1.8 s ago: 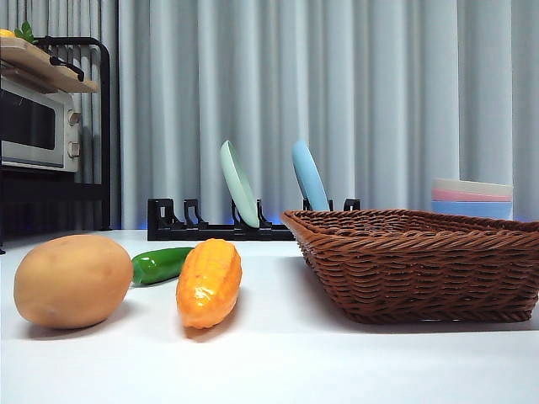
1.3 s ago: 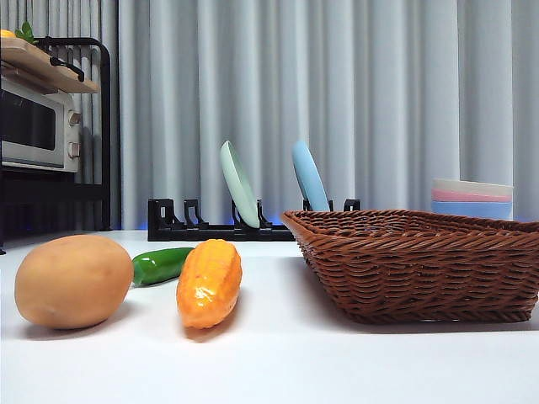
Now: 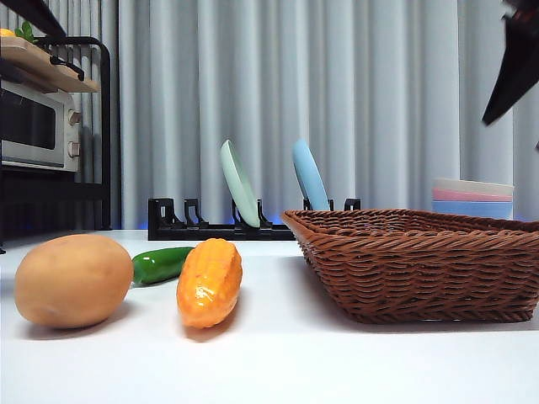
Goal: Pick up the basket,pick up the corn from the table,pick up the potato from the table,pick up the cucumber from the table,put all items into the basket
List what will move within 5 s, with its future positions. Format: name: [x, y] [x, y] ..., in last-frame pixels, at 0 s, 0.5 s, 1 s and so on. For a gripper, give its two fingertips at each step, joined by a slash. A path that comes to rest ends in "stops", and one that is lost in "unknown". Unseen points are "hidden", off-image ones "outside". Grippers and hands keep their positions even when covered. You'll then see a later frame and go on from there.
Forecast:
brown wicker basket: [424, 264] [424, 264] [426, 252] [411, 127] [411, 125] [363, 145] [288, 143] [245, 127] [283, 142] [332, 152] [339, 154]
left gripper: [0, 55]/[66, 36] [0, 56]/[68, 36] [22, 114]/[90, 87] [140, 214]/[194, 207] [154, 263]/[198, 258] outside outside [221, 115]/[281, 107] outside outside [56, 224]/[160, 202]
right gripper: [484, 124]/[536, 149] [447, 209]/[494, 226] [453, 214]/[463, 218] [438, 89]/[447, 92] [438, 87]/[447, 89] [396, 105]/[405, 107] [341, 107]/[351, 110] [316, 96]/[327, 101] [340, 107]/[352, 112] [379, 118]/[390, 121] [383, 121]/[394, 124]

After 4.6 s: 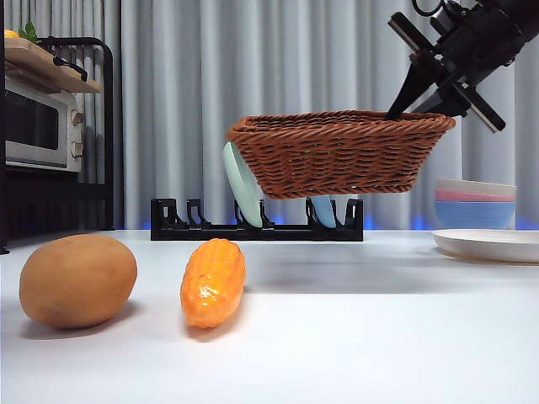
brown wicker basket: [339, 153] [339, 154] [341, 156] [320, 157] [283, 159] [279, 162] [332, 154] [337, 150] [342, 147] [339, 150] [274, 151]
tan potato: [74, 282] [74, 281] [66, 249] [105, 139] [194, 50] [232, 135] [286, 134] [294, 130] [301, 125] [298, 128] [230, 124]
orange-yellow corn cob: [210, 284] [210, 284] [210, 284] [210, 284] [210, 284] [210, 284] [210, 284] [210, 284] [209, 283] [132, 161] [178, 46]
left gripper: outside [55, 224]/[160, 203] [29, 239]/[139, 234] [13, 248]/[126, 253] outside [195, 137]/[276, 127] outside outside [159, 287]/[255, 274] [102, 166]/[176, 163] [152, 52]/[210, 47]
right gripper: [385, 120]/[396, 122] [382, 121]/[393, 124] [381, 125]/[392, 127] [361, 124]/[372, 125] [327, 117]/[339, 120] [323, 120]/[335, 122] [377, 120]/[388, 122] [383, 116]/[394, 118] [388, 112]/[399, 115] [384, 114]/[395, 118] [328, 109]/[340, 113]

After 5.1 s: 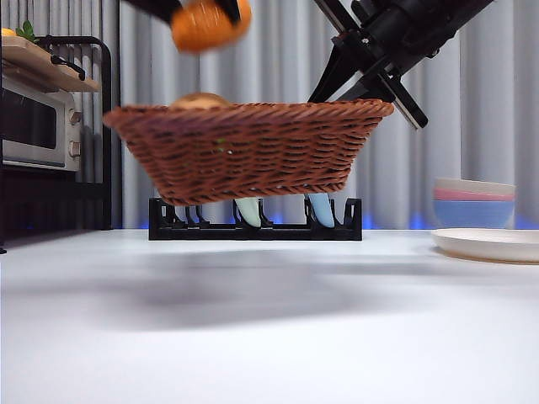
brown wicker basket: [248, 151] [254, 157] [256, 237] [253, 253] stops
tan potato: [202, 122] [202, 132] [210, 223] [215, 234] stops
orange-yellow corn cob: [211, 22] hidden [241, 210] [249, 226] [252, 230] stops
left gripper: [185, 29]/[237, 23] [188, 122]/[249, 112] outside outside outside outside outside outside outside outside outside
right gripper: [306, 106]/[318, 110] [310, 109]/[321, 114] [313, 191]/[324, 192] [321, 202]/[368, 223] [389, 87]/[420, 98] outside outside outside outside outside outside

